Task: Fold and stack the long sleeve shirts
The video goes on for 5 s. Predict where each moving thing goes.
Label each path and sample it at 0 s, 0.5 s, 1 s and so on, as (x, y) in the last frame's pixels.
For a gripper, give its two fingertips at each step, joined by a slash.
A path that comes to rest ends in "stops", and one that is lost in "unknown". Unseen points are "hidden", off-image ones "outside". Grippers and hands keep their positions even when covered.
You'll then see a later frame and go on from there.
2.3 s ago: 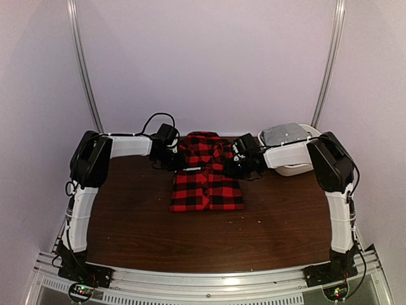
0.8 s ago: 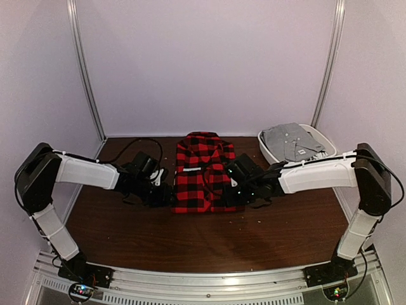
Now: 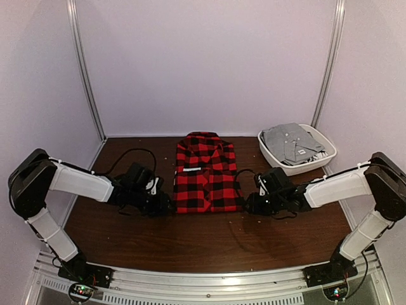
red and black plaid shirt: (206, 174) (206, 174) (206, 174) (206, 174) (207, 176) (206, 192) (208, 194) (210, 178) (210, 194) (211, 214) (211, 214)
robot's left gripper: (169, 213)/(177, 209) (169, 213)/(177, 210) (172, 213)/(178, 210) (173, 212)/(177, 210) (176, 212)/(176, 212) (171, 229)/(171, 229) (169, 221)/(169, 221) (182, 153)/(182, 153) (179, 180)/(179, 180) (174, 187)/(174, 187) (164, 180)/(175, 177)
robot's right gripper: (243, 207)/(250, 208) (241, 203)/(248, 205) (241, 207)/(247, 209) (239, 208)/(245, 209) (240, 210)/(240, 210) (242, 224)/(242, 224) (242, 213)/(242, 213) (235, 153)/(235, 154) (239, 184)/(239, 184) (244, 187)/(244, 187) (239, 179)/(247, 181)

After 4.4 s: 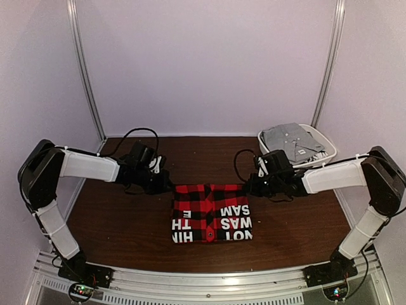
red and black plaid shirt: (211, 214) (211, 214) (211, 214) (211, 214) (211, 214) (211, 214) (211, 214) (211, 214) (209, 213) (182, 204) (170, 193)
robot's left gripper: (174, 188)/(174, 188) (164, 182)/(176, 178) (192, 191)/(196, 191) (192, 187)/(195, 186) (170, 176)/(178, 174) (161, 202)/(172, 199) (167, 220)/(180, 216) (177, 220)/(182, 218) (176, 215)/(177, 215) (149, 197)/(149, 197) (147, 185)/(147, 185)
robot's right gripper: (244, 187)/(244, 187) (244, 180)/(253, 182) (223, 191)/(228, 191) (226, 188)/(233, 188) (233, 187)/(241, 188) (242, 190)/(253, 190) (241, 204)/(252, 204) (241, 207)/(252, 207) (238, 209)/(249, 209) (215, 199)/(221, 199) (201, 205)/(204, 205)

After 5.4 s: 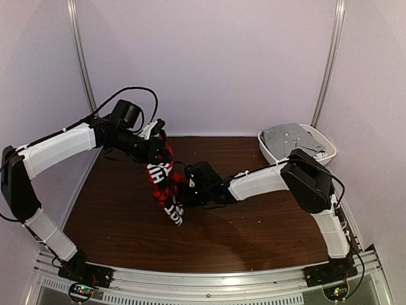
red and black plaid shirt: (167, 180) (178, 182) (194, 188) (213, 194) (214, 194) (217, 196) (220, 198) stops
robot's left gripper: (169, 161)/(169, 161) (199, 171)/(200, 171) (220, 168)/(220, 168) (232, 175)/(245, 173) (181, 187)/(196, 183) (167, 206)/(182, 203) (170, 190)/(183, 187) (174, 190)/(185, 188) (183, 188)/(189, 186) (189, 185)/(189, 185) (196, 178)/(196, 178)
robot's right gripper: (176, 198)/(180, 199) (182, 195)/(189, 197) (226, 178)/(236, 181) (250, 177)/(265, 180) (249, 198)/(255, 198) (251, 220)/(253, 220) (251, 189)/(261, 190) (249, 183)/(257, 184) (246, 185)/(253, 186) (248, 184)/(249, 184) (253, 174)/(253, 174)

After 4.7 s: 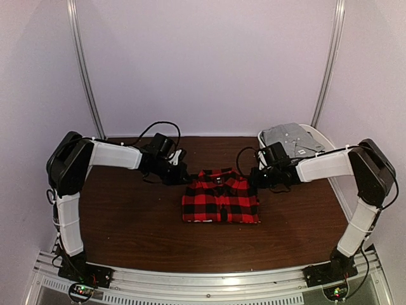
red and black plaid shirt: (221, 198) (223, 196) (223, 197) (223, 197) (223, 197) (223, 197) (222, 197) (210, 191) (170, 172) (139, 158) (126, 155)
robot's left gripper: (192, 182)/(192, 182) (198, 175)/(198, 175) (196, 181)/(196, 181) (183, 176)/(192, 175) (183, 188)/(193, 187) (187, 193)/(197, 192) (194, 194)/(198, 194) (187, 187)/(188, 187) (145, 166)/(146, 166) (115, 153)/(116, 153) (107, 152)/(108, 152)
robot's right gripper: (249, 181)/(249, 181) (256, 178)/(256, 178) (256, 188)/(260, 189) (255, 182)/(261, 182) (249, 204)/(254, 203) (248, 206)/(255, 206) (247, 200)/(257, 200) (251, 194)/(260, 195) (252, 191)/(263, 191) (256, 170)/(269, 173) (258, 158)/(273, 161)

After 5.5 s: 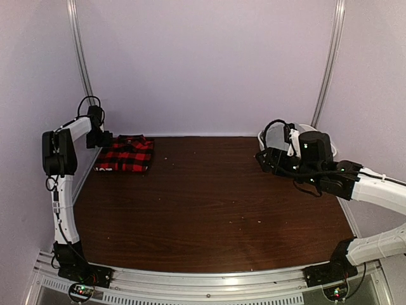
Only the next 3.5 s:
robot's left gripper: (96, 147)/(111, 146) (100, 136)/(118, 133) (121, 153)/(140, 150) (147, 155)/(167, 156) (153, 152)/(172, 155) (155, 151)/(173, 154) (156, 150)/(174, 153) (159, 150)/(176, 152)
robot's right gripper: (257, 155)/(276, 160) (258, 152)/(280, 158) (253, 149)/(276, 154) (258, 144)/(281, 151) (261, 140)/(285, 148) (265, 137)/(289, 146) (265, 139)/(289, 146) (263, 135)/(287, 143)

